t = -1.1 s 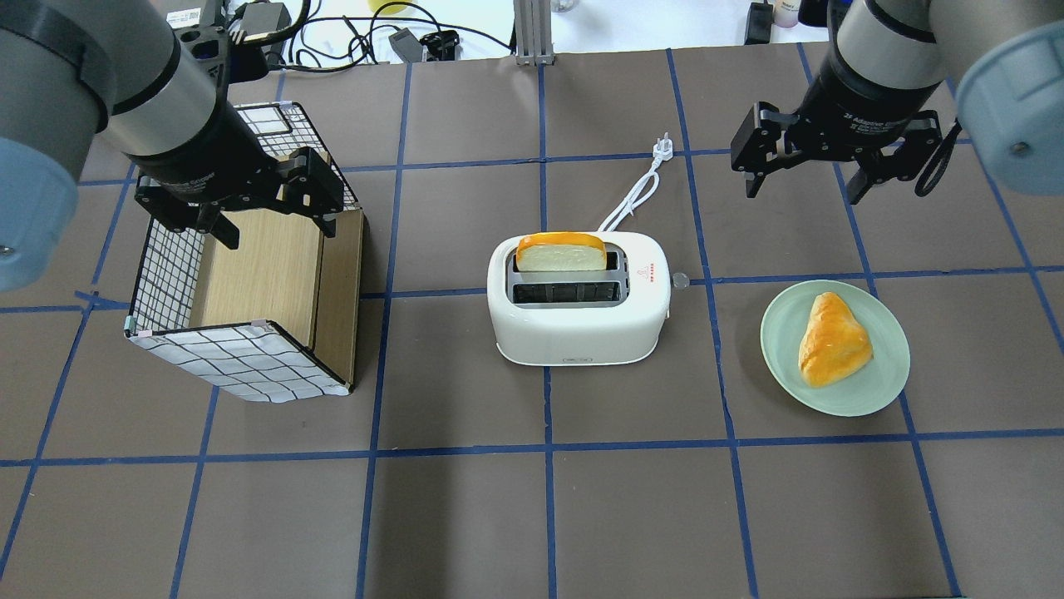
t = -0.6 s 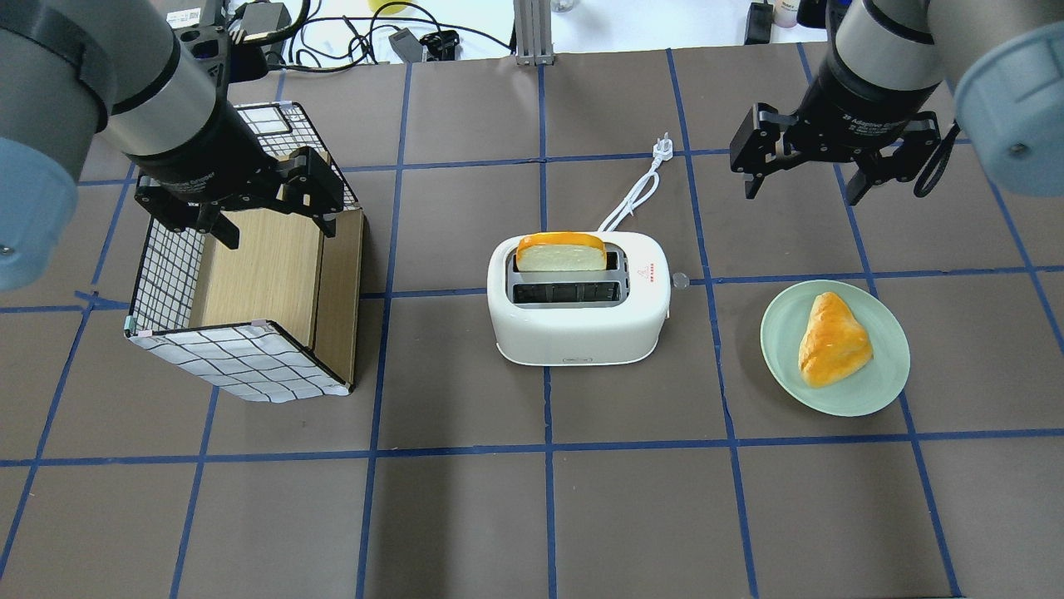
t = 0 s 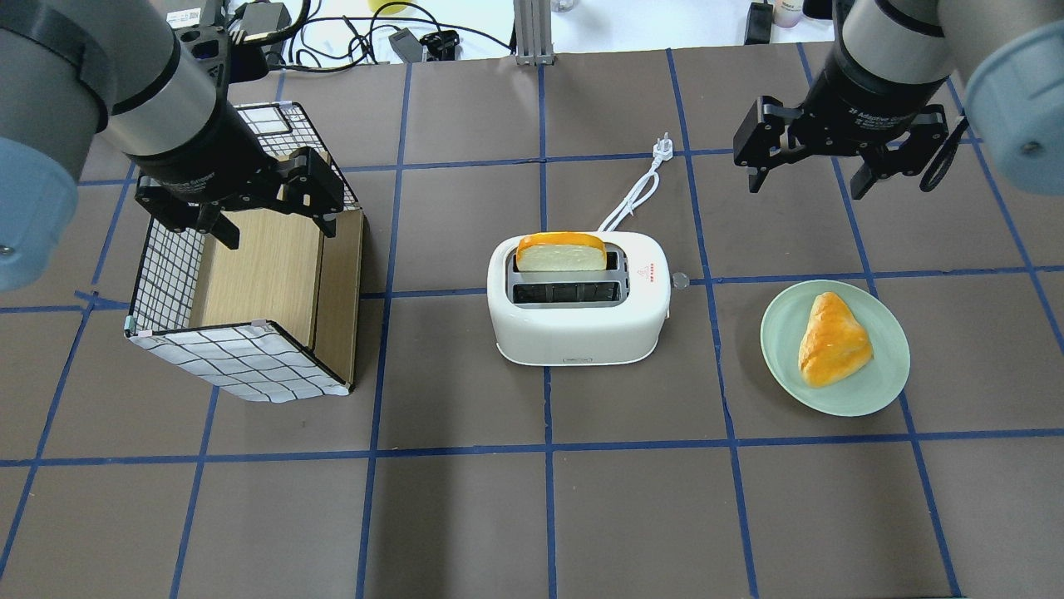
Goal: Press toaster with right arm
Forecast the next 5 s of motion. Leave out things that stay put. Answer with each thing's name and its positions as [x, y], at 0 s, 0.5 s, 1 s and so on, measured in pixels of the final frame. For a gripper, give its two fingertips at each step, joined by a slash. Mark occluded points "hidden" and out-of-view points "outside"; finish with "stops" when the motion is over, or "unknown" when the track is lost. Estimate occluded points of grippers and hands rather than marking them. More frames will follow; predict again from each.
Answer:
robot's right gripper: [757, 184]/[850, 191] [751, 180]/[844, 188] [751, 182]/[843, 190] [750, 188]/[842, 196] [754, 185]/[844, 194] [768, 192]/[811, 196] [767, 201]/[768, 201] [728, 236]/[728, 236] [713, 253]/[713, 253] [702, 265]/[702, 265] [684, 263]/[685, 263]

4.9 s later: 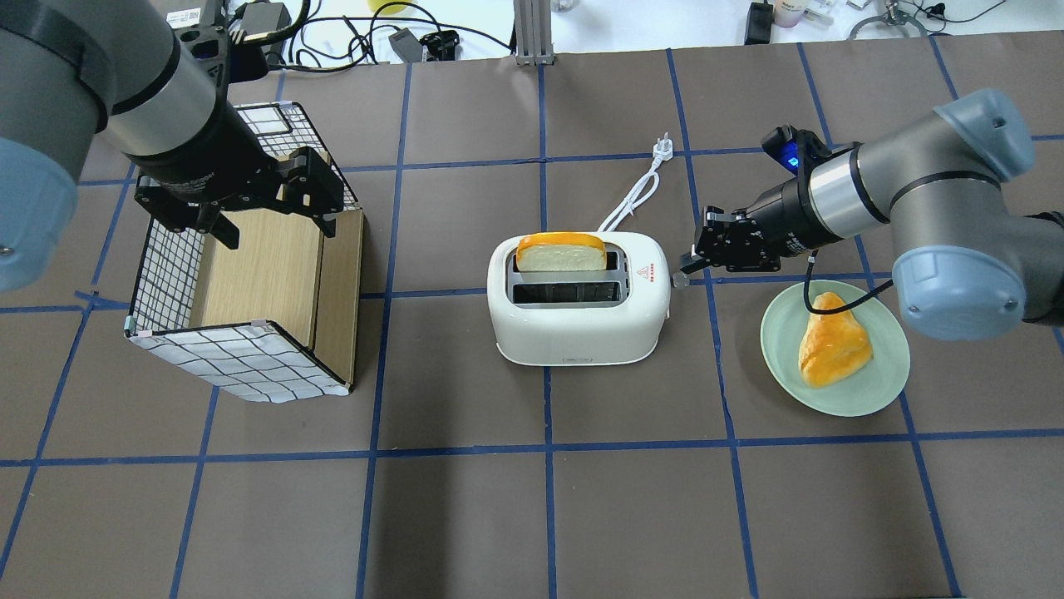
robot's right gripper: [685, 262]/[685, 263] [681, 271]/[681, 271] [680, 277]/[680, 277] [679, 280]/[679, 280] [679, 283]/[679, 283] [679, 284]/[680, 284] [681, 268]/[689, 274] [692, 242]/[742, 274] [732, 246]/[796, 276] [777, 227]/[855, 249] [773, 207]/[862, 219]

